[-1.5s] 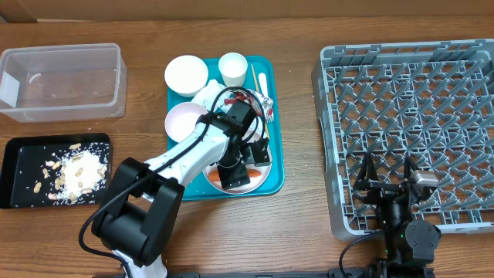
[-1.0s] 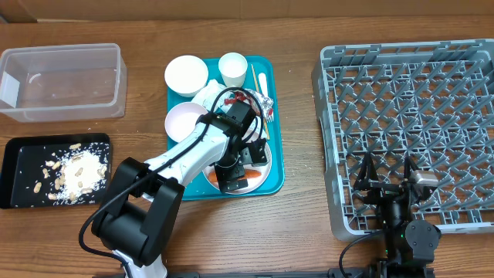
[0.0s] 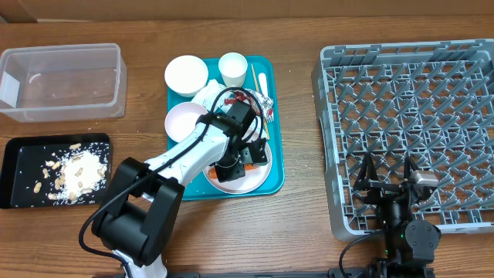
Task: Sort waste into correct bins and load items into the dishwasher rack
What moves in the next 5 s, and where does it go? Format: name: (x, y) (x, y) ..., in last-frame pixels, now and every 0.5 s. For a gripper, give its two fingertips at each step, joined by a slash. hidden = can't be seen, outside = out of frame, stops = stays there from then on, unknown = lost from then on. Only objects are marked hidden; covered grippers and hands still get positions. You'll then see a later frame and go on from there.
orange carrot: (232, 170) (187, 143) (142, 115) (78, 127) (51, 152) (54, 160) (56, 162) stops
robot's left gripper: (230, 167)/(232, 175) (238, 136)/(243, 142) (158, 97)/(167, 97) (69, 125)/(74, 117) (41, 163)/(42, 154) (48, 166)/(49, 157) (51, 180)/(53, 147) (41, 177)/(48, 139) (89, 114)/(116, 81) (198, 99)/(235, 101) (215, 100)/(247, 105)

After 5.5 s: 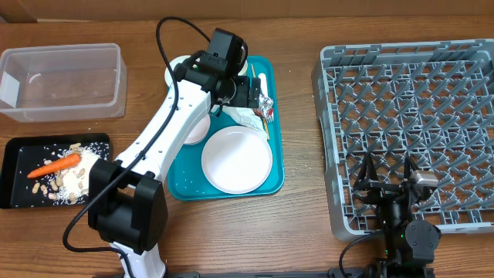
red and silver foil wrapper: (253, 103) (253, 103) (253, 103) (254, 103) (259, 104) (259, 104) (234, 77) (174, 85) (113, 93) (73, 98) (73, 98)
robot's left gripper: (218, 94)/(255, 94) (232, 107)/(263, 94) (243, 105)/(270, 91) (246, 104)/(262, 95) (253, 102)/(254, 102) (253, 102)/(254, 102) (213, 73)/(213, 73) (81, 73)/(82, 73) (59, 99)/(75, 72) (103, 77)/(125, 49) (219, 107)/(248, 93)

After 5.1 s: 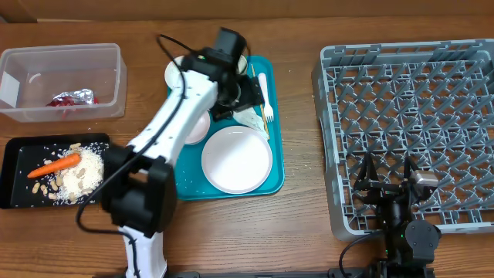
long crumpled white napkin: (246, 117) (246, 117) (246, 117) (247, 117) (249, 119) (249, 119) (242, 103) (163, 80) (84, 94) (78, 107) (79, 108)
robot's left gripper: (229, 112)/(258, 100) (231, 118)/(255, 105) (230, 117)/(252, 103) (235, 116)/(247, 108) (237, 116)/(243, 112) (240, 115)/(240, 115) (239, 88)/(239, 88) (142, 68)/(142, 67) (41, 89)/(45, 74) (50, 100)/(67, 66) (152, 82)/(180, 58)

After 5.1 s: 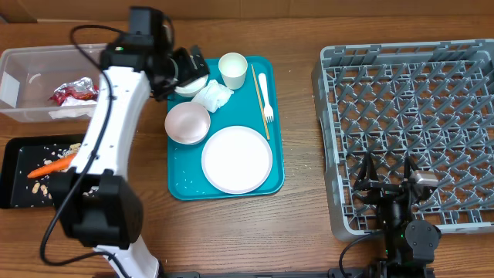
wadded white napkin: (212, 95) (212, 95) (212, 95) (212, 95) (213, 95) (215, 95) (214, 94) (210, 89) (206, 84) (156, 55) (107, 59)
robot's left gripper: (175, 87)/(205, 68) (190, 96)/(219, 88) (186, 93)/(214, 94) (192, 98)/(219, 101) (197, 96)/(216, 98) (199, 96)/(215, 98) (210, 98)/(217, 99) (212, 99)/(212, 99) (213, 87)/(213, 87) (165, 55)/(165, 55) (69, 55)/(70, 54)

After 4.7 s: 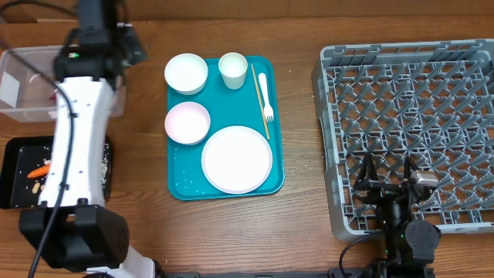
wadded white napkin: (122, 45) (96, 68) (76, 86) stops
robot's left gripper: (121, 51)/(121, 51) (44, 81)/(68, 59) (76, 81)/(99, 56) (123, 105)/(142, 85) (129, 117)/(158, 103) (119, 153)/(155, 129) (97, 152)/(133, 123) (69, 163)/(98, 127) stops
robot's right gripper: (368, 154)/(407, 158) (368, 154)/(407, 158) (368, 154)/(407, 158) (368, 154)/(407, 158) (368, 154)/(407, 158) (368, 154)/(407, 158) (368, 154)/(407, 158) (366, 151)/(403, 148) (349, 175)/(370, 151) (362, 154)/(390, 128) (308, 87)/(341, 77)

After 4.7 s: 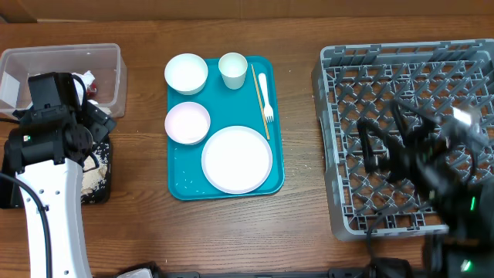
pale round plate: (237, 160) (237, 160) (237, 160) (237, 160) (236, 160) (231, 161) (234, 157) (268, 127) (388, 60) (409, 69) (430, 78)
robot's right gripper: (360, 112)/(391, 94) (255, 101)/(292, 87) (247, 137)/(279, 122) (245, 152)/(274, 139) (251, 152)/(264, 146) (262, 154)/(264, 153) (264, 149)/(265, 149) (294, 115)/(294, 115) (422, 68)/(422, 68) (479, 52)/(480, 52) (474, 68)/(474, 68)

